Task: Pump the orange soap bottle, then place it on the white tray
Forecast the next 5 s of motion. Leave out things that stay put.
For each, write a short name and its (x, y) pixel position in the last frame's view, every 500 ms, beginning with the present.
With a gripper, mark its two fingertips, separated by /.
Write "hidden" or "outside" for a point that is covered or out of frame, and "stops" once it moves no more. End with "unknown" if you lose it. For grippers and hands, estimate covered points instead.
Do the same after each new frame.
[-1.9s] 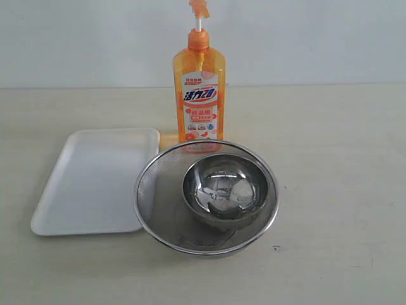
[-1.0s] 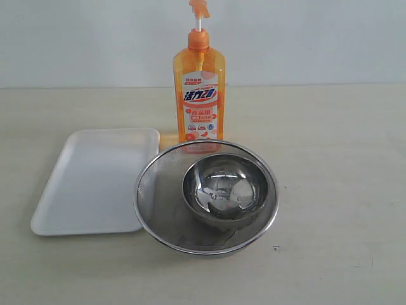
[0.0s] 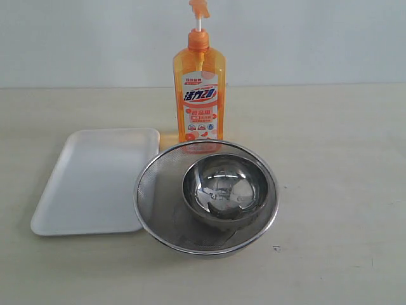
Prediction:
robot's right gripper: outside outside outside (273, 41)/(273, 41) (250, 66)/(250, 66) (261, 71)/(261, 71) (236, 86)/(251, 59) (214, 89)/(240, 65) (211, 89)/(235, 65) (199, 100)/(221, 72) (198, 98)/(222, 71)

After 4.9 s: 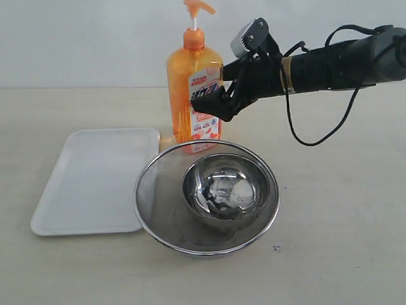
orange soap pump bottle: (195, 91) (195, 91) (196, 91) (201, 88) (214, 79) (233, 60) (276, 73) (322, 96) (355, 151) (332, 159) (331, 159)
robot's right gripper: (197, 102)/(220, 75) (195, 56)/(224, 28) (169, 45)/(200, 16) (189, 26)/(201, 19) (201, 20)/(214, 13) outside outside outside (361, 43)/(373, 39) (346, 71)/(357, 67) (322, 71)/(379, 57)

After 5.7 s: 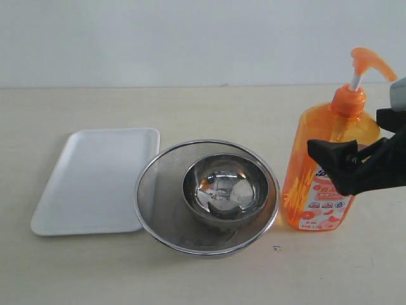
orange soap pump bottle: (331, 159) (311, 154) (303, 153) (303, 153) (303, 153) (302, 153) (308, 154) (334, 161) (331, 159) (316, 159) (318, 155)
metal mesh strainer: (206, 198) (198, 197) (194, 197) stops
small steel bowl: (225, 190) (215, 190) (210, 191) stops
robot's right gripper: (314, 145)/(377, 118) (339, 137)/(361, 129) (327, 148)/(377, 130) (288, 165)/(343, 135) (276, 169)/(326, 135) (286, 154)/(321, 134) (292, 151)/(327, 135) (320, 156)/(360, 141) (324, 155)/(363, 138) (299, 162)/(337, 137) (295, 160)/(336, 134)

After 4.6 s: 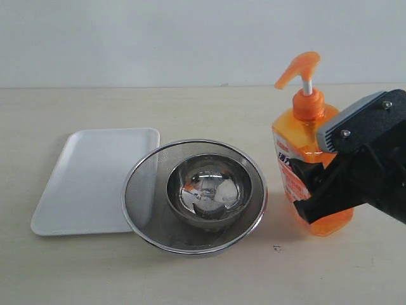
robot's left gripper: outside outside outside outside outside outside outside (5, 170)/(5, 170) (97, 71)/(98, 71) (186, 46)/(204, 51) (252, 64)/(275, 75)
robot's right gripper: (294, 162)/(333, 136) (298, 156)/(340, 131) (298, 160)/(340, 136) (290, 160)/(331, 135) stops

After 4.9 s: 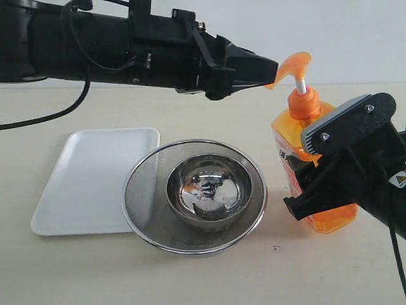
robot's left gripper: (247, 60)/(269, 69) (248, 60)/(271, 70) (259, 56)/(282, 66) (259, 44)/(289, 54) (258, 53)/(293, 65) (256, 70)/(291, 84) (240, 62)/(274, 78) outside (217, 29)/(252, 48) (227, 36)/(262, 55) (227, 50)/(260, 70)

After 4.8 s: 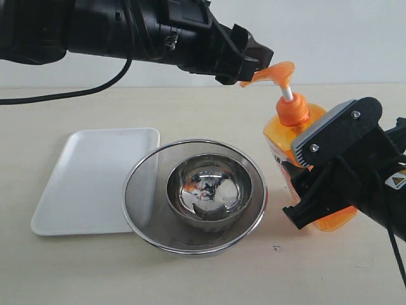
robot's left gripper: (230, 40)/(264, 58) (220, 31)/(254, 51) (218, 5)/(257, 24) outside (220, 30)/(257, 46) (238, 34)/(241, 36) (252, 58)/(255, 60) (262, 54)/(264, 55) (265, 60)/(268, 61) (268, 64)/(270, 65) (268, 64)/(271, 65)

